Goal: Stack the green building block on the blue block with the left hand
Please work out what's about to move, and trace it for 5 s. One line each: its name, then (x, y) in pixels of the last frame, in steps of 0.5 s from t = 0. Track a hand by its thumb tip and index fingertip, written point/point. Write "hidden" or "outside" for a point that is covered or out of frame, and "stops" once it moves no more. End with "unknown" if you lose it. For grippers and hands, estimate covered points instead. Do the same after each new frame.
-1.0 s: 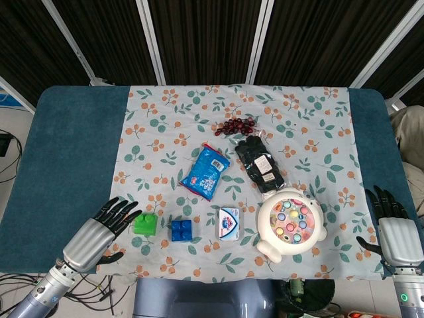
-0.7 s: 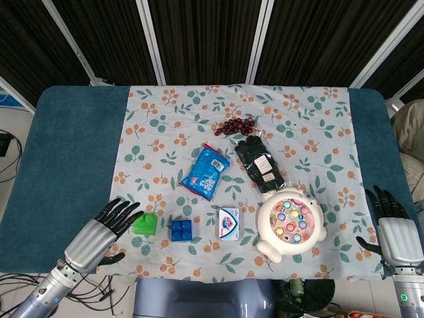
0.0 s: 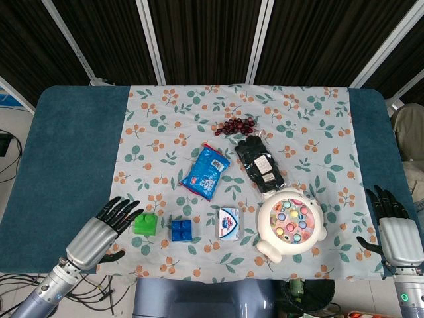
green building block: (145, 224) (145, 224) (145, 224) (145, 224) (146, 224) (150, 223) (152, 219) (164, 212) (175, 214) (180, 217) (180, 218)
left robot hand: (125, 252)/(143, 210) (119, 237)/(138, 194) (127, 233)/(146, 197) (133, 236)/(150, 206) (140, 236)/(154, 210) (146, 235)/(159, 211) (148, 232)/(160, 206) (162, 225)/(172, 198) (174, 227)/(184, 199) (178, 230)/(187, 202) (178, 232)/(187, 204)

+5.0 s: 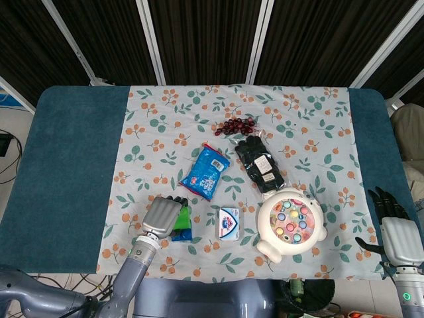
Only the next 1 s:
left robot hand: (178, 232)/(187, 204) (176, 234)/(186, 205) (174, 235)/(190, 191)

